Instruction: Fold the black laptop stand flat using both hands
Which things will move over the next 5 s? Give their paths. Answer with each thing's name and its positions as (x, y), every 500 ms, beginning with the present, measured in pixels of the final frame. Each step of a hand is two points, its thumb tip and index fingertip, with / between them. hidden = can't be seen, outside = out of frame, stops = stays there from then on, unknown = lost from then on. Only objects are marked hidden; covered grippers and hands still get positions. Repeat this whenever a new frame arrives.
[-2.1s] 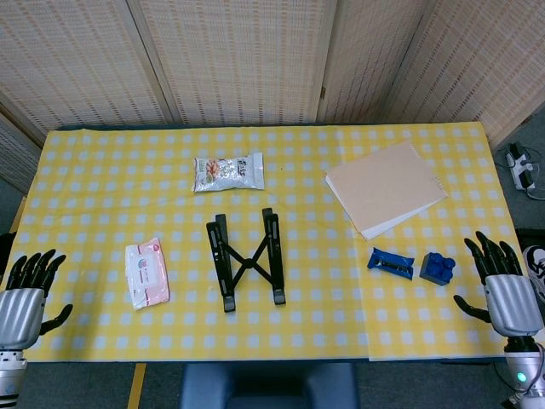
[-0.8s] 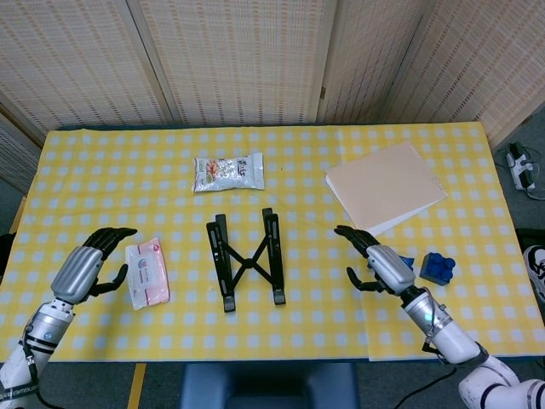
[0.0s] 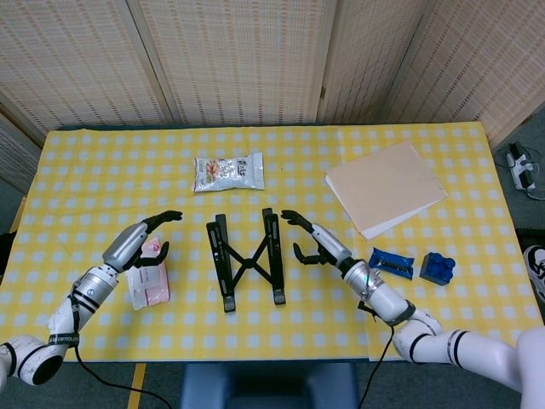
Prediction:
black laptop stand: (248, 259) (244, 262) (244, 272) (252, 273) (255, 274) (255, 275) (256, 278) (257, 280) stops
left robot hand: (167, 243)/(182, 218) (169, 251)/(179, 222) (176, 278)/(190, 242) (178, 313)/(198, 282) (189, 321)/(207, 295) (191, 325)/(209, 300) stops
right robot hand: (295, 244)/(287, 222) (267, 266)/(254, 234) (278, 302)/(255, 269) (288, 323)/(265, 288) (290, 321)/(269, 286) (285, 324)/(266, 291) (283, 329)/(265, 297) (283, 323)/(266, 295) (280, 316)/(267, 296) (281, 320)/(266, 303) (284, 326)/(266, 294)

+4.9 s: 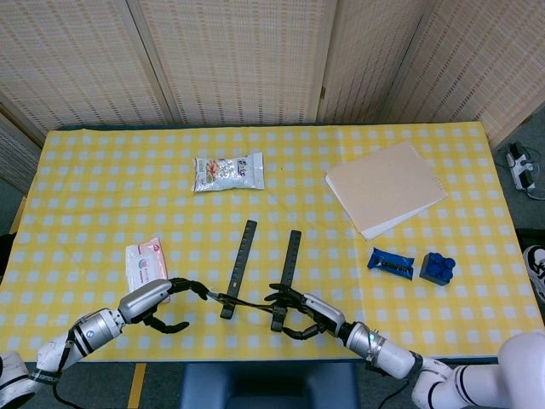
left robot hand: (189, 323)/(206, 299) (190, 319)/(204, 300) (203, 319)/(214, 304) (213, 311)/(220, 299) (216, 306)/(221, 298) (218, 306)/(222, 300) (220, 310)/(225, 303) (221, 311)/(225, 305) (215, 313)/(228, 297) (209, 312)/(225, 291) (205, 310)/(221, 289)
right robot hand: (283, 329)/(265, 299) (290, 314)/(272, 273) (295, 304)/(278, 263) (296, 303)/(280, 263) (297, 303)/(282, 263) (300, 303)/(284, 263) (301, 302)/(286, 262) (302, 302)/(288, 262) (307, 308)/(294, 269) (300, 318)/(286, 280) (287, 320)/(274, 288)

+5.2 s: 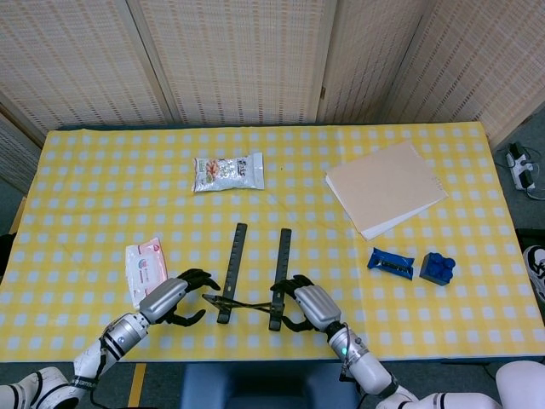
black laptop stand: (253, 282) (244, 275) (244, 275) (244, 275) (244, 276) (244, 276) (244, 276) (246, 269) (247, 262) stops
left robot hand: (204, 310)/(220, 289) (203, 306)/(217, 285) (201, 307)/(216, 285) (201, 307)/(215, 286) (201, 307)/(215, 286) (200, 307)/(215, 285) (200, 306)/(215, 284) (194, 302)/(209, 278) (184, 290)/(200, 265) (182, 269)/(200, 237) (196, 253)/(218, 214)
right robot hand: (282, 318)/(271, 289) (278, 305)/(267, 279) (280, 307)/(275, 288) (278, 307)/(274, 289) (275, 308)/(271, 291) (271, 308)/(268, 286) (270, 308)/(261, 267) (270, 292)/(263, 242) (282, 265)/(280, 215) (292, 265)/(276, 228) (289, 271)/(264, 246)

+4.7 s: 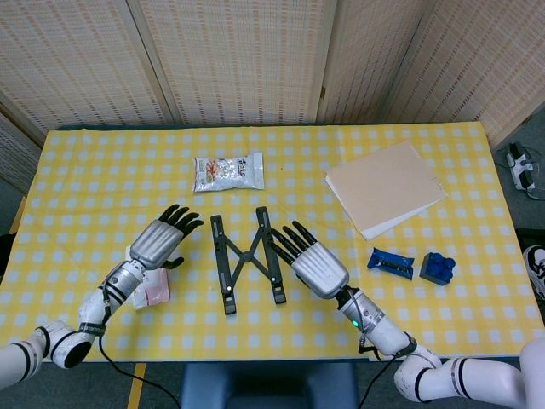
black laptop stand: (248, 260) (248, 260) (248, 260) (248, 260) (248, 260) (245, 261) (242, 266) (239, 274) stops
left robot hand: (182, 259)/(204, 222) (205, 249)/(228, 209) (214, 248)/(237, 208) (209, 247)/(231, 207) (212, 251)/(233, 210) (214, 254)/(236, 214) (217, 260)/(239, 220) (219, 264)/(241, 223) (205, 255)/(221, 209) (183, 251)/(195, 201) (172, 250)/(182, 199)
right robot hand: (295, 273)/(268, 242) (285, 270)/(262, 249) (280, 268)/(257, 248) (275, 272)/(250, 252) (272, 277)/(240, 259) (268, 282)/(232, 265) (260, 287)/(222, 272) (255, 296)/(214, 283) (254, 300)/(214, 292) stops

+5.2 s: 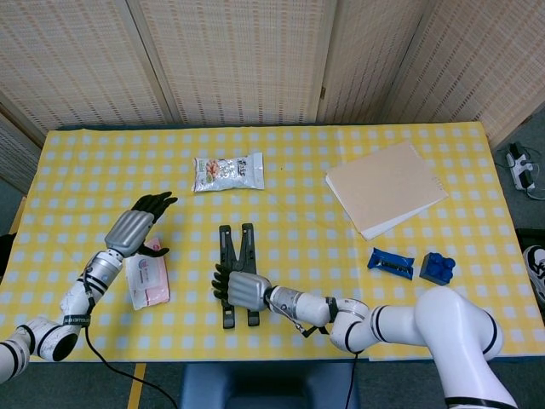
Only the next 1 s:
right robot hand: (257, 302)/(215, 293) (254, 303)/(221, 297) (249, 302)/(209, 284)

